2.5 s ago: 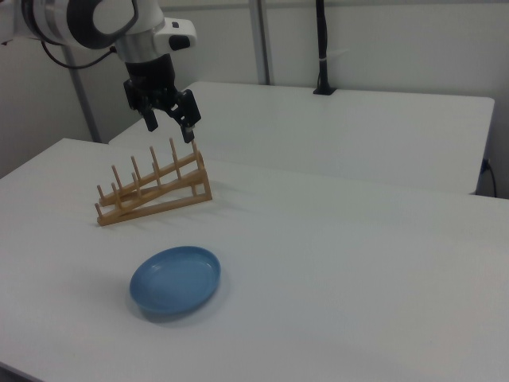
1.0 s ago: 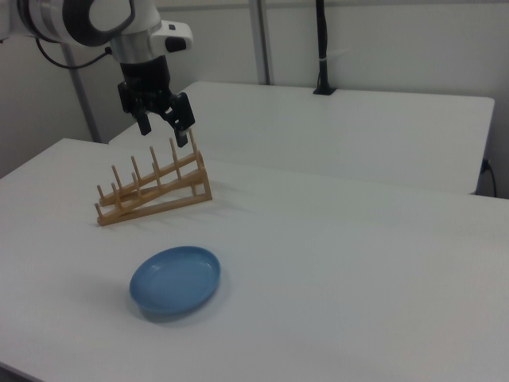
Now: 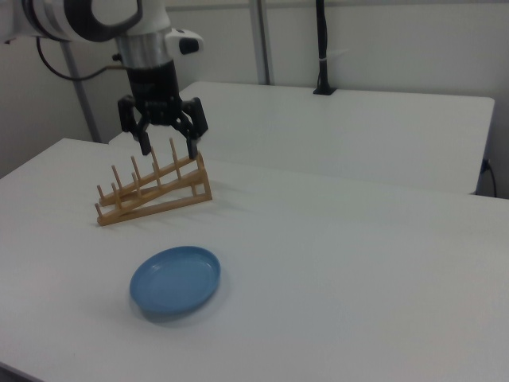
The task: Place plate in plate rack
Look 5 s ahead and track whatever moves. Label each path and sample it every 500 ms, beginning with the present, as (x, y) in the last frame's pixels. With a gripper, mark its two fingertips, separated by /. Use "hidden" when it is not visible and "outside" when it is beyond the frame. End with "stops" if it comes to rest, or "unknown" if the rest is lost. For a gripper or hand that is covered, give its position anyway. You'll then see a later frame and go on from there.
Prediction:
blue plate: (175, 280) (175, 280) (174, 280) (173, 280) (176, 275) (185, 258) (179, 226) (158, 178) (138, 130) (130, 123) (123, 117)
gripper: (193, 157)/(150, 154) (230, 198)/(188, 196) (239, 251)/(204, 247) (233, 273)/(207, 269) (222, 276)/(216, 275) (223, 266)/(220, 265) (226, 221)/(224, 221) (190, 150)/(188, 149) (159, 123)/(157, 123) (148, 112)/(146, 112) (128, 99)/(127, 99)

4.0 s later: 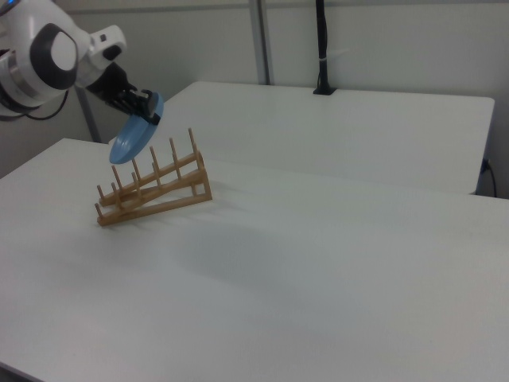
blue plate: (137, 128) (130, 122) (123, 117) (117, 120) (117, 131) (120, 143) (123, 153) (124, 159) (126, 165) stops
gripper: (158, 122)/(157, 122) (146, 111)/(145, 112) (128, 99)/(127, 100) (119, 107)/(118, 108) (118, 116)/(117, 117) (121, 129)/(120, 130) (124, 141)/(123, 141) (122, 138)/(113, 145) (118, 125)/(105, 130) (100, 115)/(86, 109) (90, 126)/(76, 116)

